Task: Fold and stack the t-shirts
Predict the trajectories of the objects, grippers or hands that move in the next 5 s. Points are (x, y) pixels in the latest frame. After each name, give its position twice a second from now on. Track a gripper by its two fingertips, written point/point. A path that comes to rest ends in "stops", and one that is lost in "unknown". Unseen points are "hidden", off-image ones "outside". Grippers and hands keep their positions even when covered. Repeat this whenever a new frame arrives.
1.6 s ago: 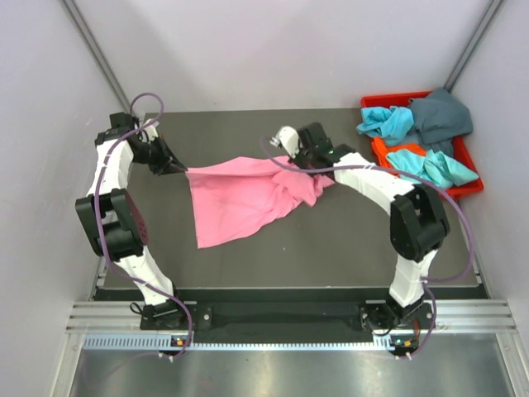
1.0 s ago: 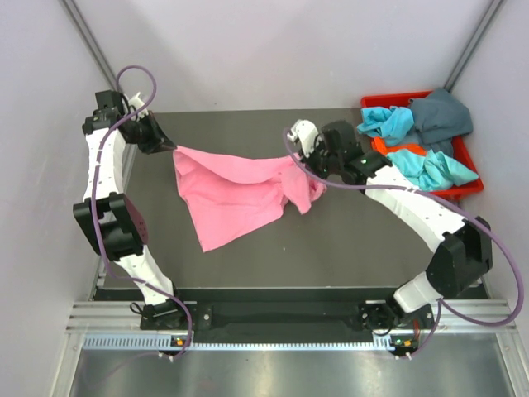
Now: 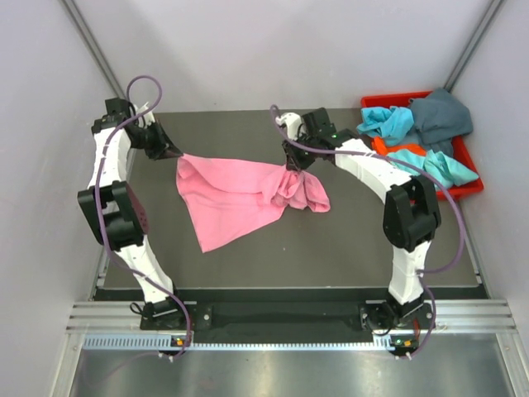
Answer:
pink t-shirt: (239, 195) (239, 196) (240, 197) (240, 197) (240, 197) (240, 197) (240, 197) (240, 196) (241, 189) (244, 173) (236, 165)
robot's left gripper: (182, 154)/(182, 154) (179, 161)/(179, 161) (177, 170)/(177, 170) (178, 170)/(178, 170) (178, 172)/(178, 172) (177, 178)/(177, 178) (176, 178)/(176, 178) (177, 178)/(177, 178) (172, 151)/(172, 151) (161, 107)/(161, 107) (163, 110)/(163, 110)
robot's right gripper: (288, 167)/(291, 165) (308, 145)/(315, 143) (295, 141)/(302, 134) (289, 176)/(292, 164) (298, 174)/(293, 159) (291, 182)/(283, 167) (287, 183)/(281, 171) (284, 175)/(284, 175) (286, 129)/(286, 129) (319, 73)/(320, 73) (341, 126)/(341, 126)

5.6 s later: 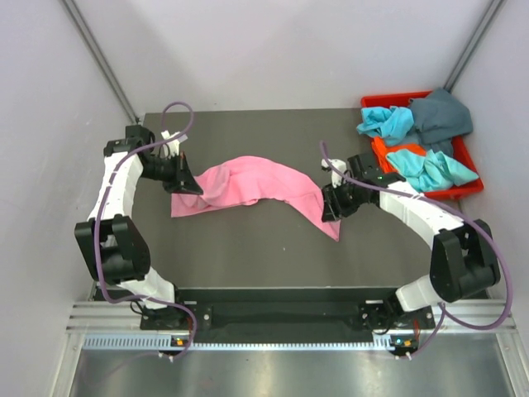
pink t-shirt: (260, 189) (260, 189) (260, 189) (260, 189) (260, 189) (260, 188) (260, 188) (260, 188) (265, 169) (272, 164) (273, 173)
robot's left gripper: (203, 192)/(203, 192) (202, 188)/(202, 188) (201, 189)/(201, 189) (201, 188)/(201, 188) (202, 188)/(202, 188) (202, 187)/(202, 187) (202, 187)/(202, 187) (202, 187)/(202, 187) (182, 138)/(182, 138) (165, 100)/(165, 100) (174, 126)/(174, 126)
robot's right gripper: (323, 219)/(331, 215) (306, 186)/(312, 183) (307, 193)/(313, 190) (309, 194)/(316, 191) (316, 205)/(323, 202) (312, 195)/(319, 192) (310, 197)/(315, 194) (310, 194)/(310, 194) (336, 107)/(337, 107) (358, 87)/(359, 86) (344, 115)/(344, 115)

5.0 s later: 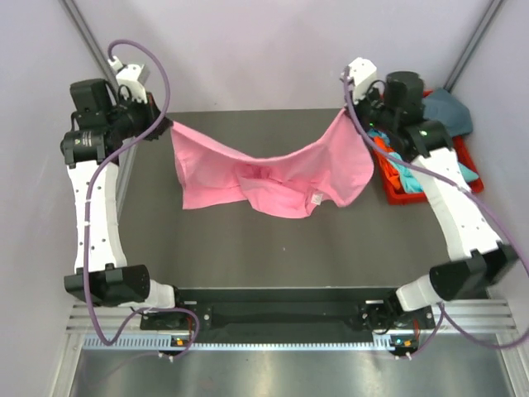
pink t-shirt: (274, 172) (265, 190) (263, 194) (263, 194) (263, 194) (263, 194) (263, 194) (265, 191) (269, 176) (276, 163) (290, 172)
robot's left gripper: (172, 122)/(172, 122) (191, 160)/(191, 160) (190, 161)/(190, 161) (191, 164)/(191, 164) (196, 170)/(196, 170) (198, 172)/(198, 172) (199, 173)/(199, 173) (200, 174)/(200, 174) (189, 137)/(189, 137) (167, 104)/(167, 104) (135, 100)/(135, 100)
robot's right gripper: (347, 112)/(347, 111) (297, 166)/(297, 166) (261, 195)/(270, 189) (322, 145)/(331, 145) (314, 169)/(319, 171) (311, 174)/(316, 176) (302, 174)/(306, 176) (302, 173)/(303, 173) (319, 112)/(319, 112) (375, 70)/(376, 70) (466, 96)/(467, 95)

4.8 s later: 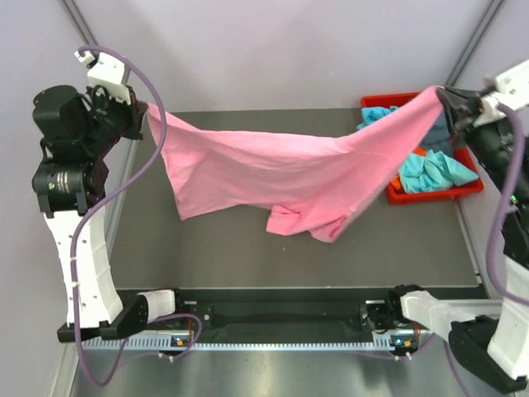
pink t-shirt: (290, 170) (294, 178) (313, 194) (306, 212) (299, 230) (292, 236) (284, 222) (277, 211) (274, 204) (271, 197) (270, 195)
robot's left gripper: (146, 103)/(146, 103) (107, 89)/(107, 89) (92, 81)/(92, 81) (65, 101)/(65, 101) (106, 95)/(106, 95) (186, 177)/(186, 177) (189, 153)/(189, 153) (182, 150)/(182, 150) (178, 139)/(178, 139) (178, 137)/(178, 137) (179, 133)/(179, 133)
robot's right gripper: (440, 84)/(441, 84) outside outside outside outside (378, 147)/(379, 147) (340, 106)/(341, 106) (323, 105)/(324, 105) (329, 96)/(329, 96) (330, 89)/(331, 89) (332, 96)/(332, 96)

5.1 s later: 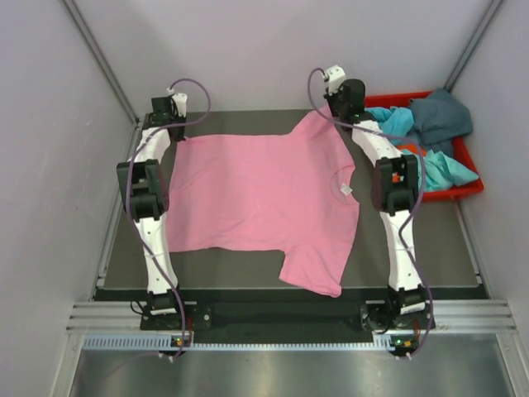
pink t-shirt: (269, 195) (269, 195) (267, 208) (267, 212) stops
robot's left gripper: (180, 135)/(180, 135) (173, 137)/(173, 137) (168, 148)/(168, 148) (169, 150)/(169, 150) (172, 175)/(172, 175) (165, 186)/(172, 186) (169, 168)/(177, 167) (180, 186)/(187, 184) (181, 187)/(188, 185) (182, 189)/(188, 187) (182, 192)/(189, 189)
robot's right gripper: (332, 101)/(333, 100) (338, 101)/(339, 101) (342, 129)/(343, 129) (350, 139)/(350, 139) (351, 161)/(351, 161) (344, 180)/(353, 175) (328, 165)/(336, 161) (314, 180)/(320, 178) (314, 182)/(319, 180) (317, 179)/(321, 177) (318, 178)/(320, 177)

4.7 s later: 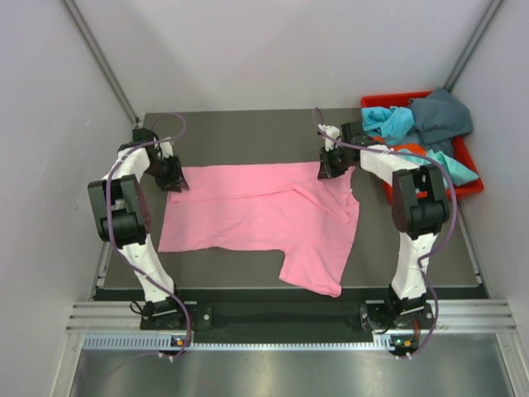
robot's left gripper: (182, 191)/(188, 188) (183, 193)/(189, 190) (182, 194)/(188, 191) (182, 194)/(188, 191) (182, 191)/(188, 189) (183, 188)/(188, 186) (182, 188)/(188, 186) (182, 192)/(188, 190) (179, 193)/(186, 191) (172, 190)/(181, 187) (157, 168)/(167, 162)
robot's right gripper: (318, 178)/(320, 178) (317, 178)/(322, 176) (318, 182)/(321, 181) (318, 183)/(318, 183) (307, 207)/(307, 207) (303, 204)/(305, 203) (313, 188)/(317, 187) (318, 199)/(321, 198) (313, 213)/(316, 212) (315, 199)/(325, 195) (331, 151)/(343, 149)

